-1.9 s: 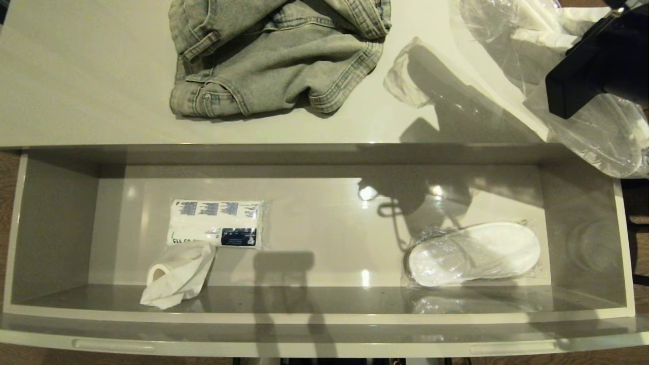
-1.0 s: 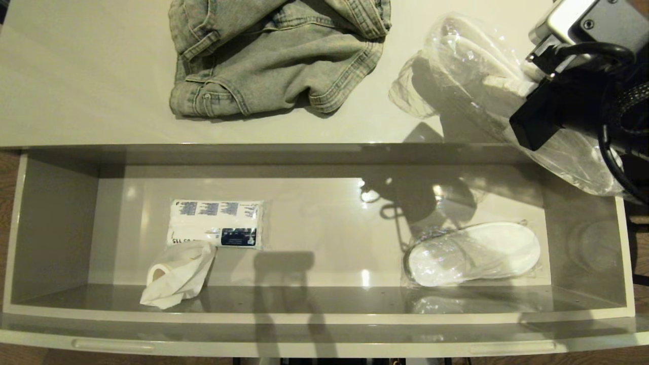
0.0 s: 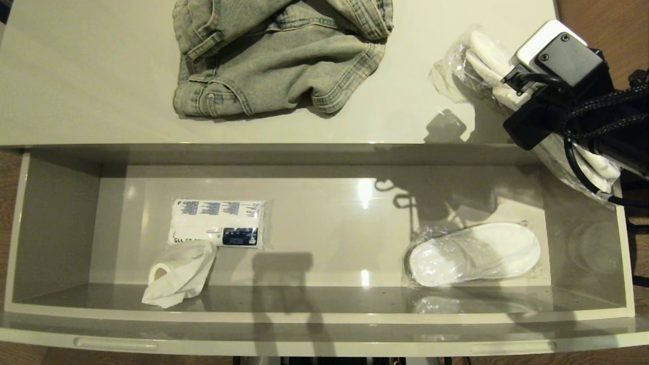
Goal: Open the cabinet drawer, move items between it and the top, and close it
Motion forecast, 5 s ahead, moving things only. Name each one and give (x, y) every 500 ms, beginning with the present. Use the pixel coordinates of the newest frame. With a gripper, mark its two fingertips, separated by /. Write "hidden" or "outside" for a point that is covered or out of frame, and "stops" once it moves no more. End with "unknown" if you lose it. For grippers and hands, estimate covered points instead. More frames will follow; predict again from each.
white slippers in plastic wrap: (537, 109) (550, 117) (557, 116) (566, 123) (569, 122) (562, 114) (548, 122) stops
glossy beige cabinet drawer: (319, 241) (319, 241) (319, 241) (319, 261) (319, 275) stops
right gripper: (493, 91)/(503, 80) (510, 95)/(520, 83) (517, 90)/(528, 80) (528, 95)/(539, 85) (531, 90)/(542, 80) (528, 80)/(539, 69) (502, 93)/(514, 82) (487, 102)/(514, 75) (478, 108)/(525, 59) (490, 98)/(550, 29) (538, 76)/(600, 0)

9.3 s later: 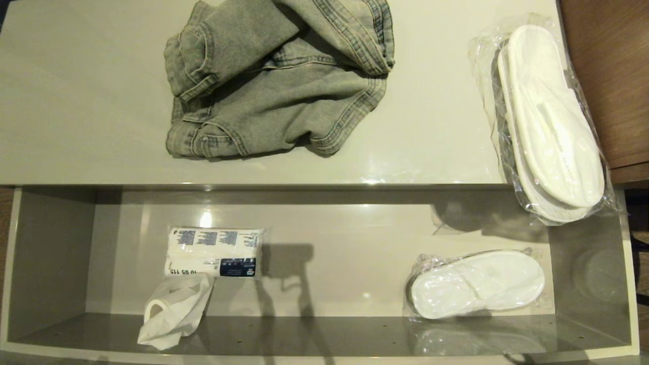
white slippers in plastic wrap: (549, 120) (549, 120) (549, 120) (549, 120) (549, 120) (549, 120) (549, 120) (549, 120) (549, 120) (545, 109) (543, 96)
glossy beige cabinet drawer: (319, 277) (319, 277) (319, 277) (319, 277) (319, 277) (319, 277) (319, 277) (319, 277) (319, 277) (319, 266) (319, 254)

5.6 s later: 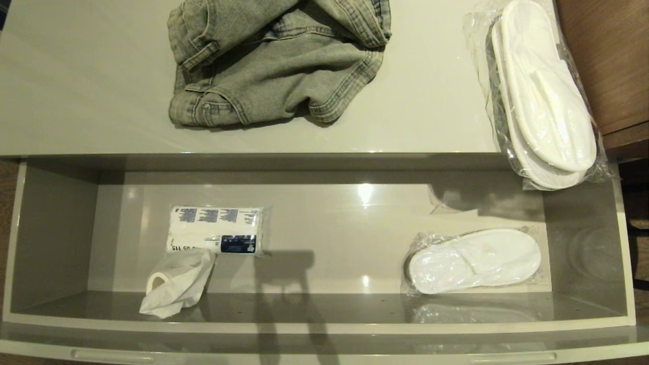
glossy beige cabinet drawer: (319, 250) (319, 250) (319, 250) (319, 250) (319, 250) (319, 238) (319, 213) (319, 178) (319, 139) (319, 126) (319, 121)
right gripper: outside outside outside outside (588, 362)/(637, 323) (555, 349)/(604, 308) (528, 320)/(580, 283) (530, 270)/(586, 241) (542, 212)/(601, 193) (600, 212)/(648, 191) outside
left gripper: outside outside outside outside outside (143, 349)/(88, 328) (134, 316)/(73, 288) (92, 297)/(40, 265) (38, 283)/(0, 248) outside outside

